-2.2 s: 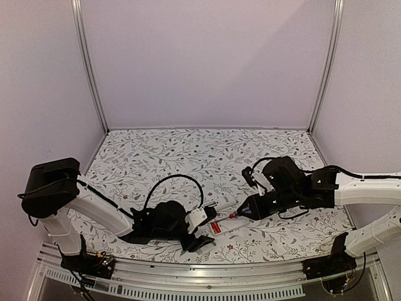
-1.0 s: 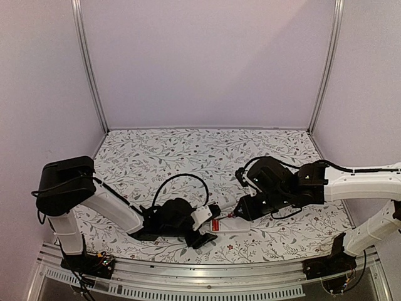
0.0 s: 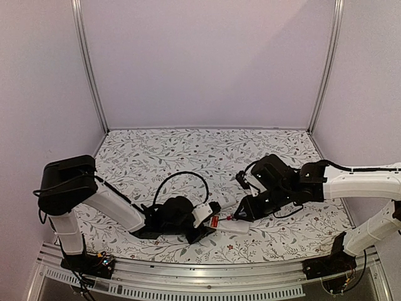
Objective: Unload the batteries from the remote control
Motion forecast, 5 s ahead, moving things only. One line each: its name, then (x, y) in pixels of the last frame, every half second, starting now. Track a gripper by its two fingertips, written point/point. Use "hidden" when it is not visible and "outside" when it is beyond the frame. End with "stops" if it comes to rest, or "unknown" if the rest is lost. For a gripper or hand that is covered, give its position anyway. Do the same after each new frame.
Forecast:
white remote control with wide body: (229, 224) (229, 226) (229, 226) (225, 228) (217, 231) (216, 233) (216, 233) (218, 234) (221, 236) stops
red and blue screwdriver: (232, 218) (238, 212) (253, 205) (255, 213) (250, 224) (253, 217) (255, 211) (255, 213) (255, 219) (256, 223) (257, 227)
red battery: (213, 221) (216, 216) (216, 216) (219, 219) (224, 222) (224, 222) (225, 223) (230, 228) (235, 233) stops
red battery: (216, 221) (218, 218) (218, 217) (221, 219) (226, 221) (226, 220) (227, 221) (233, 227) (238, 233) stops
robot's left gripper: (208, 219)/(213, 229) (201, 207)/(207, 216) (210, 196)/(218, 204) (199, 191)/(212, 196) (197, 209)/(212, 212) (206, 220)/(223, 233) (205, 228)/(222, 244) (212, 229)/(219, 241) (216, 229)/(218, 243) stops
robot's right gripper: (235, 218)/(240, 216) (238, 212)/(242, 211) (260, 200)/(265, 200) (259, 217)/(264, 216) (250, 227)/(255, 226) (258, 216)/(263, 216) (260, 211)/(265, 211) (258, 211)/(263, 211) (258, 220)/(262, 219) (260, 222)/(265, 221) (260, 225)/(265, 224)

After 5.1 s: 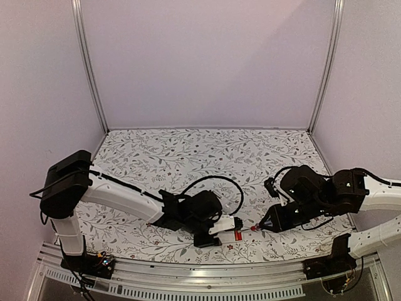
red and blue screwdriver: (257, 228) (258, 229) (257, 227) (252, 225) (248, 224) (247, 224) (253, 217) (265, 200) (269, 196) (268, 201) (259, 214)
red battery: (236, 235) (236, 235) (236, 235) (234, 232) (227, 230) (213, 231) stops
red battery: (239, 235) (239, 235) (239, 235) (237, 231) (230, 242) (219, 291) stops
robot's left gripper: (218, 229)/(219, 243) (218, 229)/(219, 243) (218, 229)/(219, 243) (215, 229)/(218, 242) (213, 228)/(215, 241) (213, 227)/(215, 240) (214, 225)/(216, 239) (210, 203)/(216, 224) (172, 151)/(190, 158) (135, 161)/(153, 157) (137, 163)/(155, 160)
robot's right gripper: (261, 225)/(266, 224) (261, 227)/(266, 225) (258, 224)/(264, 223) (251, 226)/(257, 224) (248, 226)/(253, 226) (249, 227)/(254, 227) (252, 216)/(256, 216) (269, 203)/(273, 203) (271, 199)/(275, 199) (269, 205)/(274, 206) (262, 205)/(274, 208)

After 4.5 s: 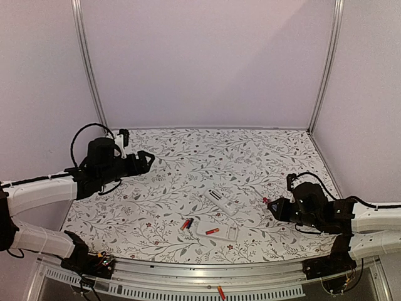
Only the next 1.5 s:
red and blue screwdriver: (268, 201) (259, 214) (242, 219) (240, 219)
robot's left gripper: (135, 161)/(153, 157) (137, 163)/(155, 160) (139, 161)/(157, 159) (101, 145)/(117, 138)
robot's right gripper: (269, 205)/(274, 206) (262, 205)/(274, 208) (254, 189)/(275, 193) (293, 153)/(310, 162)

